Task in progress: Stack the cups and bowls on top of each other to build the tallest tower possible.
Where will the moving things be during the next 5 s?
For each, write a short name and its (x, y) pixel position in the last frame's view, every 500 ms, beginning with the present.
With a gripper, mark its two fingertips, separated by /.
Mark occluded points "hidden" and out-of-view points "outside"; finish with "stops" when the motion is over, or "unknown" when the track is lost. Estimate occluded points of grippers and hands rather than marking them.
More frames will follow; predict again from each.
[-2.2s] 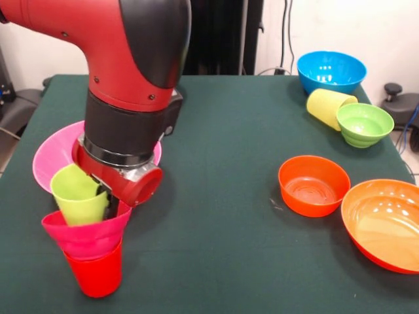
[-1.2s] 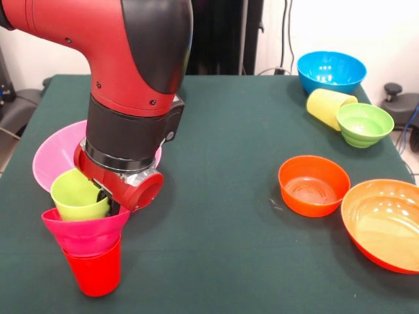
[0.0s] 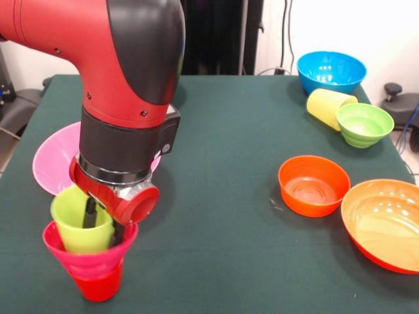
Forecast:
lime green cup: (83, 220) (83, 239) (89, 244) (93, 242) (87, 231) (81, 218) (94, 221) stops
small magenta bowl: (90, 246) (86, 260) (93, 262) (97, 260) (89, 252) (79, 242) (83, 243) stops
gripper: (102, 244)/(99, 242) (110, 263)/(90, 243) (118, 269)/(97, 249) (120, 270)/(100, 250) (123, 250)/(104, 231) (98, 222)/(81, 202) (73, 206)/(56, 186) (79, 202)/(63, 182) (136, 170)/(120, 153) (161, 137)/(145, 121) (179, 100)/(163, 86)

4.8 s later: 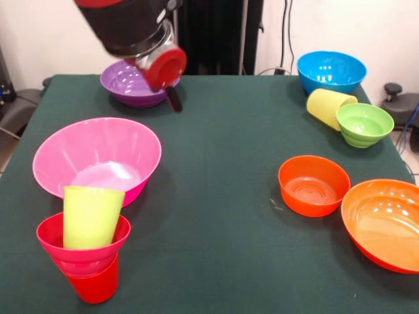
small orange bowl: (314, 186) (314, 186) (314, 186) (314, 186) (314, 186) (314, 186) (314, 186) (314, 185) (308, 177) (320, 174) (324, 174)
gripper: (174, 108)/(158, 93) (197, 91)/(181, 78) (215, 110)/(198, 99) (243, 117)/(226, 107) (274, 125)/(256, 117) (294, 144)/(275, 137) (297, 160)/(279, 153) (304, 169)/(286, 162) (316, 171)/(298, 165) (304, 172)/(302, 171) (305, 173)/(302, 172)

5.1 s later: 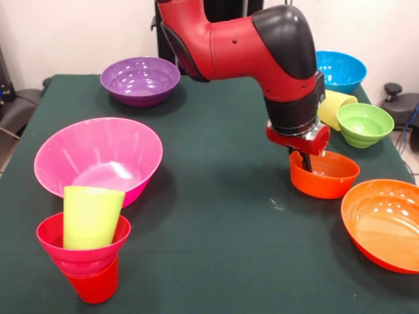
small orange bowl: (323, 174) (319, 175) (305, 175) (285, 170) (268, 156) (246, 146) (216, 145) (187, 141) (162, 139) (142, 137) (139, 133)
gripper: (304, 173)/(302, 172) (296, 173)/(294, 173) (280, 171)/(280, 171) (263, 162)/(263, 162) (246, 145)/(246, 145) (226, 134)/(226, 134) (198, 134)/(198, 134) (166, 130)/(166, 130) (143, 126)/(143, 126) (122, 127)/(122, 127) (119, 122)/(119, 122)

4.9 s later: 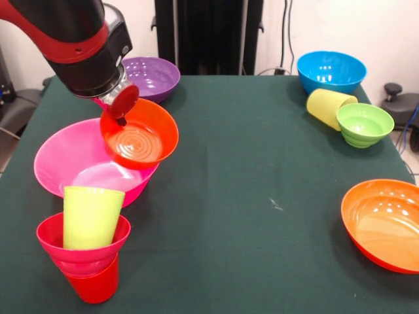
small orange bowl: (139, 133) (137, 131) (131, 131) (122, 131) (111, 131) (111, 132) (115, 130) (115, 128) (116, 128) (118, 128) (121, 129)
gripper: (120, 124)/(120, 124) (118, 121)/(118, 121) (111, 121)/(111, 121) (102, 119)/(102, 119) (92, 121)/(92, 121) (91, 121)/(91, 121) (96, 119)/(96, 119) (96, 118)/(96, 118) (97, 117)/(97, 117) (98, 117)/(98, 117) (102, 118)/(102, 118)

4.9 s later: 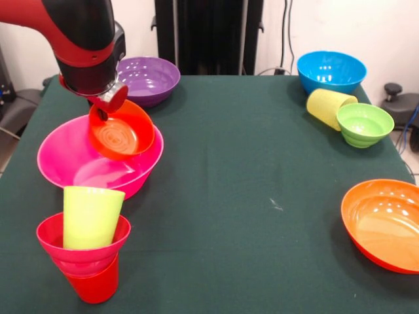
small orange bowl: (121, 129) (122, 129) (122, 129) (122, 131) (121, 140) (96, 149) (92, 143) (92, 143) (101, 147) (108, 146) (105, 147)
large pink bowl: (100, 158) (101, 158) (102, 157) (102, 157) (102, 157) (90, 147) (81, 141) (81, 141) (90, 143) (95, 145) (96, 145)
gripper: (102, 118)/(102, 118) (102, 119)/(102, 119) (104, 118)/(104, 118) (102, 122)/(102, 122) (99, 132)/(99, 132) (93, 143)/(76, 133) (86, 141)/(70, 131) (92, 141)/(75, 131) (107, 141)/(90, 133) (119, 129)/(102, 120) (128, 117)/(110, 109)

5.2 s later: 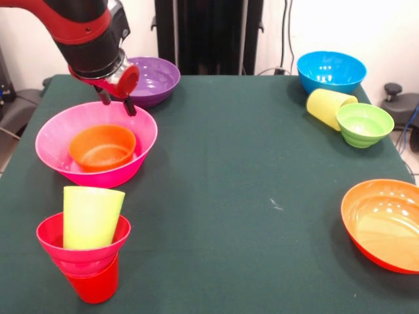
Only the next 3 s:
gripper: (131, 114)/(112, 106) (132, 110)/(113, 102) (157, 103)/(140, 96) (188, 110)/(171, 105) (214, 128)/(196, 124) (246, 127)/(228, 124) (238, 132)/(219, 129)

